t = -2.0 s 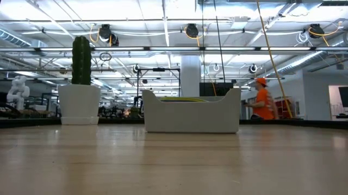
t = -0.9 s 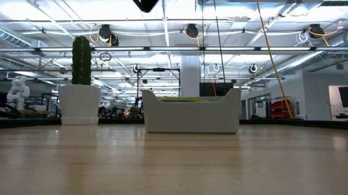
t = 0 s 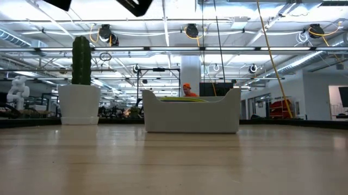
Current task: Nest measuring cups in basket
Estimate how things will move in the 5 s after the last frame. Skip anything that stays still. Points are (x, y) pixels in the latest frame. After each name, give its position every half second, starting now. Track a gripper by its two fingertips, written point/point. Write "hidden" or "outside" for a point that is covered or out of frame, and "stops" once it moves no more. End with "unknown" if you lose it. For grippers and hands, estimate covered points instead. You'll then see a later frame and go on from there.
dark blue measuring cup: hidden hidden hidden hidden hidden (101, 3) hidden (167, 47) (173, 61) (177, 76) (177, 83)
robot's left gripper: outside outside outside outside outside outside outside (134, 14)/outside (99, 22)/(95, 10) (96, 36)/(93, 25) (98, 36)/(94, 25)
robot's right gripper: outside outside outside outside outside outside outside outside (188, 48)/(188, 48) (193, 62)/(193, 62) (192, 70)/(192, 69)

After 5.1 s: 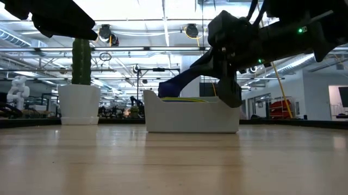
dark blue measuring cup: (177, 84) (181, 90) (181, 90) (181, 89) (178, 85) (177, 81) (177, 84) (179, 89) (181, 101) stops
robot's left gripper: (98, 36)/(94, 25) (100, 30)/(96, 16) (96, 24)/(90, 7) (96, 24)/(90, 6) (100, 26)/(95, 10) (106, 26)/(103, 12) (106, 26)/(103, 12) (105, 27)/(101, 12) (107, 22)/(103, 6) (107, 22)/(103, 5) (96, 15)/outside
robot's right gripper: (192, 71)/(193, 68) (195, 72)/(197, 65) (196, 76)/(199, 68) (200, 71)/(201, 70) (202, 61)/(202, 61) (194, 61)/(194, 61) (194, 64)/(194, 62) (197, 64)/(198, 59) (207, 59)/(213, 49) (163, 18)/(179, 17) (176, 70)/(186, 70)

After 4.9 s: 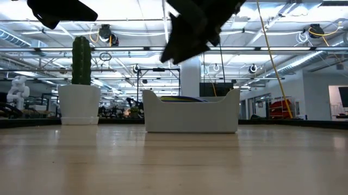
robot's left gripper: (97, 16)/outside (95, 13)/outside (94, 12)/outside (95, 11)/outside outside (120, 8)/(119, 2) (112, 36)/(112, 36) (110, 40)/(110, 40) (110, 42)/(110, 41) (110, 41)/(109, 41) (110, 37)/(109, 37)
robot's right gripper: (164, 62)/(175, 63) (188, 91)/(197, 88) (191, 105)/(199, 103) (191, 103)/(197, 101) (193, 58)/(198, 61) (235, 53)/(230, 55) (261, 42)/(260, 43) (280, 41)/(280, 41) (276, 42)/(276, 42) (283, 47)/(283, 47) (292, 32)/(292, 32)

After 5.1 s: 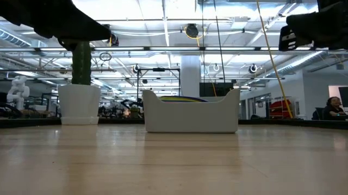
robot's left gripper: (110, 35)/(110, 34) (112, 28)/(112, 27) (110, 25)/(110, 25) (104, 20)/(103, 19) (104, 20)/(103, 18) (87, 1)/(87, 1) (79, 11)/(78, 11) (81, 44)/(81, 44) (77, 33)/(77, 33) (81, 39)/(80, 39) (79, 45)/(78, 45)
robot's right gripper: (292, 28)/(292, 28) (286, 30)/(286, 30) (275, 35)/(275, 35) (280, 40)/(280, 40) (285, 44)/(285, 44) (284, 48)/(284, 48) stops

